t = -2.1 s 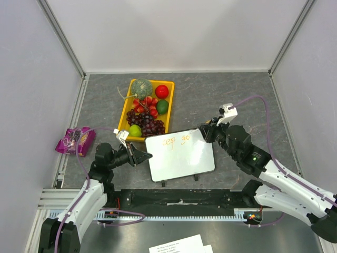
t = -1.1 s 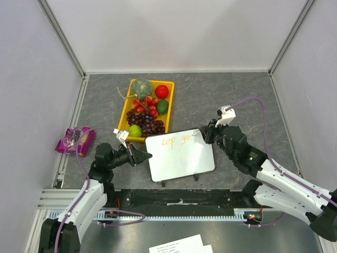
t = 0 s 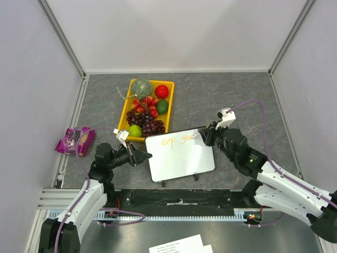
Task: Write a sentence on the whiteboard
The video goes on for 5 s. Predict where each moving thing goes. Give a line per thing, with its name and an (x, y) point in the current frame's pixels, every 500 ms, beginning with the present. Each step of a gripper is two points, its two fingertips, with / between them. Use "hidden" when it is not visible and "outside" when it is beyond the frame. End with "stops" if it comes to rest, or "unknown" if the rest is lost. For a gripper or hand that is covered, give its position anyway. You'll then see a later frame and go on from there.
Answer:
orange whiteboard marker: (201, 131) (202, 129) (203, 129) (204, 130) (204, 128) (204, 124) (203, 124) (204, 130) (206, 130) stops
robot's right gripper: (200, 129)/(202, 128) (202, 127)/(203, 126) (202, 126)/(203, 126) (202, 129)/(204, 129) (203, 128)/(204, 127) (203, 123)/(204, 122) (202, 122)/(204, 122) (203, 128)/(204, 127) (204, 129)/(206, 129) (207, 124)/(209, 124) (206, 125)/(207, 125)

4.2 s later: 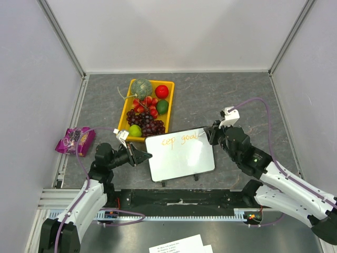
orange whiteboard marker: (207, 129) (207, 129) (207, 129) (207, 129) (206, 131) (210, 130) (214, 130) (212, 133) (205, 135) (193, 135) (181, 139)
robot's right gripper: (206, 127)/(207, 127) (206, 125)/(208, 124) (205, 125)/(206, 125) (206, 128)/(208, 128) (206, 130)/(207, 129) (207, 129)/(208, 129) (209, 128)/(211, 128) (210, 131)/(211, 130) (203, 133)/(204, 133) (193, 131)/(195, 131) (170, 141)/(172, 140)

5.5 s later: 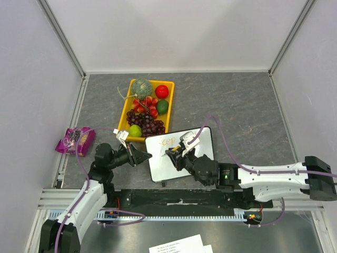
orange whiteboard marker: (171, 151) (169, 149) (168, 148) (168, 148) (169, 150) (171, 150) (171, 146) (170, 144) (171, 144) (172, 144) (173, 147)
robot's right gripper: (167, 150)/(168, 149) (165, 149)/(166, 148) (166, 147)/(167, 146) (165, 146)/(166, 145) (166, 149)/(168, 148) (167, 151)/(169, 150) (167, 143)/(168, 142) (166, 141)/(167, 140) (167, 141)/(169, 140) (168, 144)/(170, 143) (168, 146)/(169, 145)

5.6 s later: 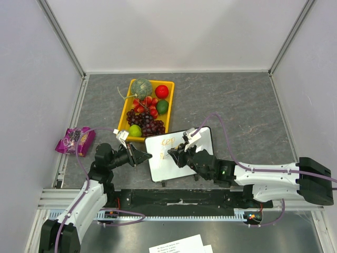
orange whiteboard marker: (173, 151) (172, 147) (173, 145) (174, 146) (177, 148) (181, 144) (185, 141) (183, 143) (182, 144) (184, 146) (183, 147)
robot's right gripper: (169, 150)/(171, 149) (169, 147)/(171, 146) (170, 144)/(171, 143) (170, 146)/(172, 145) (173, 149)/(174, 148) (178, 144)/(180, 143) (181, 141)/(183, 141) (179, 142)/(181, 142) (179, 143)/(180, 143) (182, 145)/(183, 144) (179, 147)/(180, 146)

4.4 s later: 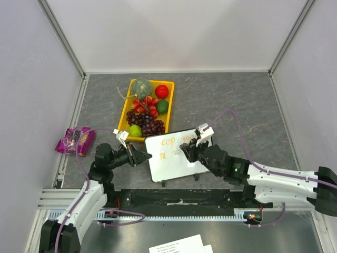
orange whiteboard marker: (184, 145) (182, 148) (186, 142) (188, 141) (188, 143) (189, 148) (190, 146) (188, 141) (191, 138) (192, 140) (191, 142)
robot's right gripper: (181, 145)/(183, 144) (179, 147)/(180, 146) (182, 142)/(184, 141) (185, 140)/(187, 140) (185, 141)/(186, 141) (186, 148)/(187, 147) (186, 143)/(188, 142) (184, 139)/(186, 138) (187, 137)/(189, 136) (190, 141)/(191, 140) (188, 142)/(190, 141)

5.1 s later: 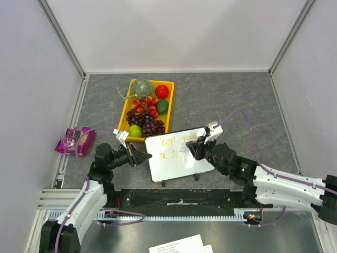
robot's right gripper: (187, 142)/(189, 142) (189, 145)/(191, 144) (190, 141)/(192, 141) (189, 143)/(191, 142) (190, 147)/(191, 147) (187, 150)/(188, 149) (189, 144)/(190, 143) (191, 136)/(193, 135) (190, 135)/(192, 135) (191, 135)/(193, 135) (192, 139)/(194, 139)

